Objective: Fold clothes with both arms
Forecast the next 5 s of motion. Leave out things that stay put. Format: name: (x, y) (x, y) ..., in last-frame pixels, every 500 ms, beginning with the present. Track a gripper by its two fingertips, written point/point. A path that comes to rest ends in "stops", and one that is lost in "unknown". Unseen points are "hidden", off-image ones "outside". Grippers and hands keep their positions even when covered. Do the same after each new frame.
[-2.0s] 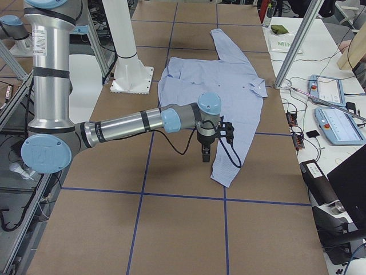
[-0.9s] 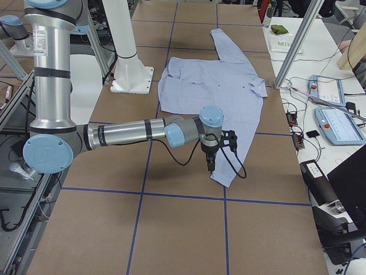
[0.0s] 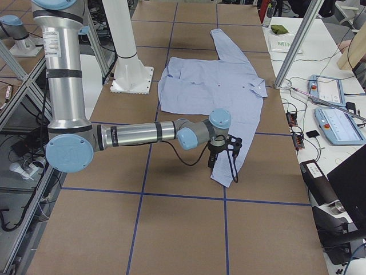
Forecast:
light blue shirt: (219, 95) (219, 95) (219, 95) (219, 95) (219, 95) (219, 95) (219, 94) (218, 91) (217, 87) (214, 83) (213, 82)
robot's right gripper: (215, 152)/(211, 167) (221, 157)/(216, 170) (221, 163)/(216, 175) (218, 167)/(213, 177) (215, 172)/(212, 178) (215, 174)/(213, 178) (216, 171)/(216, 171) (229, 129)/(229, 129) (229, 87)/(229, 87) (228, 63)/(228, 63) (227, 58)/(227, 59)

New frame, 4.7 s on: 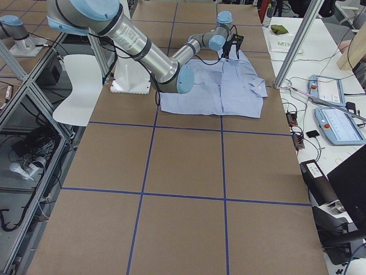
robot's left gripper: outside/(214, 2) (215, 0)/(214, 4) (215, 4)/(214, 8) (218, 16)/(217, 19) (214, 25)/(214, 28) (213, 29)/(213, 32) (213, 31)/(213, 32) (218, 31)/(218, 31) (228, 36)/(228, 36) (229, 57)/(229, 57) (225, 74)/(225, 74)
robot's right gripper: (227, 59)/(227, 59) (227, 58)/(226, 59) (228, 53)/(224, 62) (233, 66)/(226, 76) (236, 78)/(229, 89) (237, 82)/(229, 94) (237, 83)/(229, 94) (238, 86)/(230, 97) (241, 94)/(233, 106) (245, 104)/(238, 118) (245, 107)/(238, 120)

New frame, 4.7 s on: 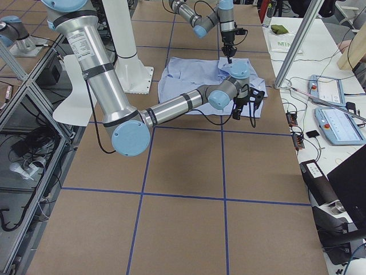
robot's left gripper: (229, 66)/(229, 66) (223, 78)/(223, 78) (219, 73)/(226, 74) (212, 51)/(216, 51) (209, 42)/(211, 43) (208, 42)/(211, 43) (208, 42)/(210, 43) (208, 42)/(210, 43) (206, 43)/(208, 44) (192, 47)/(194, 50) (179, 50)/(181, 54)
robot's right gripper: (245, 106)/(238, 119) (244, 109)/(237, 122) (236, 105)/(230, 118) (201, 96)/(194, 107) (169, 101)/(161, 111) (165, 106)/(157, 115) (164, 107)/(157, 114) (163, 108)/(159, 114) (162, 110)/(162, 110) stops

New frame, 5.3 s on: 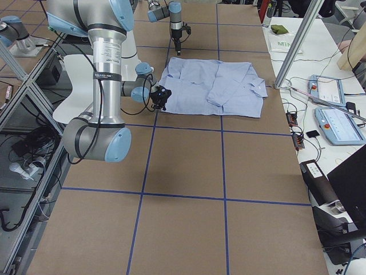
robot's left gripper: (177, 52)/(179, 56) (177, 52)/(179, 56) (177, 52)/(179, 56) (177, 52)/(179, 56) (177, 52)/(179, 56) (175, 53)/(177, 57) (173, 55)/(176, 59) (174, 58)/(176, 62) stops

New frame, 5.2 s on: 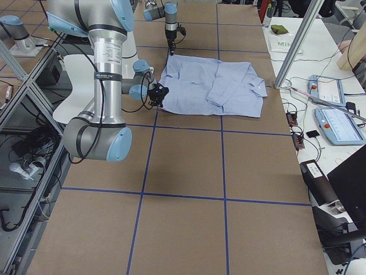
robot's left gripper: (172, 57)/(172, 57) (167, 48)/(167, 48) (170, 44)/(170, 44) (171, 46)/(171, 46) (171, 47)/(171, 47) (171, 47)/(171, 47) (171, 46)/(171, 46) (171, 46)/(171, 46) (171, 46)/(171, 46) (171, 45)/(171, 45) (180, 41)/(180, 41)
robot's right gripper: (162, 107)/(162, 107) (160, 102)/(160, 102) (160, 99)/(160, 99) (160, 107)/(160, 107) (161, 105)/(156, 111) (161, 106)/(156, 111) (160, 106)/(156, 111) (161, 107)/(157, 111) (159, 109)/(159, 109) (159, 105)/(159, 105) (168, 95)/(168, 95)

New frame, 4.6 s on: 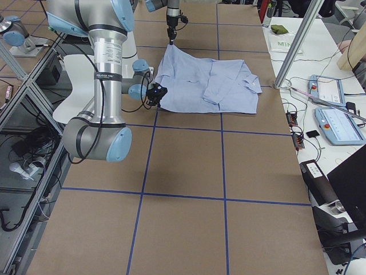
light blue shirt: (205, 84) (211, 84) (217, 84) (223, 84) (230, 85) (232, 85) stops
robot's left gripper: (171, 45)/(171, 45) (183, 40)/(183, 40) (206, 40)/(206, 40) (224, 38)/(224, 38) (235, 44)/(235, 45) (244, 48)/(244, 48) (245, 50)/(245, 50) (245, 52)/(247, 52) (246, 49)/(249, 50) (244, 45)/(247, 46) (244, 44)/(247, 45)
robot's right gripper: (158, 103)/(158, 103) (172, 93)/(172, 94) (198, 88)/(198, 88) (220, 86)/(220, 86) (236, 90)/(236, 90) (246, 98)/(246, 98) (248, 102)/(248, 102) (248, 105)/(248, 106) (250, 101)/(247, 106) (224, 100)/(219, 106) (213, 104)/(207, 111)

